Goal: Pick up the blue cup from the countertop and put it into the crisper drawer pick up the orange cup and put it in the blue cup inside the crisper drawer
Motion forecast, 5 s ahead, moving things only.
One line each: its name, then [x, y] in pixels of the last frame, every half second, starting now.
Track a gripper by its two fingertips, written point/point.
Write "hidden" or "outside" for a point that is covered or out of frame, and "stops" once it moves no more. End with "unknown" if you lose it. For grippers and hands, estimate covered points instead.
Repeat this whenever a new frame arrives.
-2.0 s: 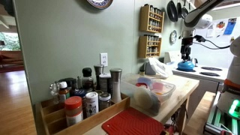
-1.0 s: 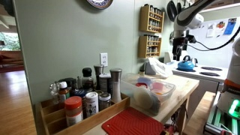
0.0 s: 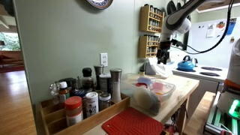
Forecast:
blue cup: [144, 82] [144, 82] [144, 82] [144, 82] [145, 80] [147, 71] [148, 62] [138, 68] [135, 74] [132, 81] [130, 85]
gripper: [164, 64]/[159, 64] [157, 72]/[151, 72] [152, 78]/[146, 78] [149, 81]/[146, 81] [148, 80]/[147, 80] [150, 71]/[150, 71] [150, 62]/[149, 62] [141, 68]/[141, 68] [133, 71]/[133, 71] [132, 77]/[132, 77] [131, 82]/[131, 82]

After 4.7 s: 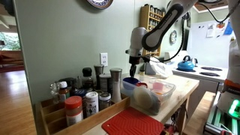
orange cup: [158, 87] [158, 87] [158, 87] [158, 87] [158, 87] [158, 87] [157, 86] [155, 76] [150, 65] [140, 69] [134, 74]
gripper: [132, 80]/[132, 80] [130, 81]/[130, 82] [135, 64]/[133, 66] [155, 68]/[153, 68] [166, 79]/[164, 80] [163, 83]/[160, 83] [160, 85]/[159, 86] [158, 81]/[158, 81] [152, 62]/[152, 62] [140, 64]/[140, 64] [133, 74]/[133, 74]

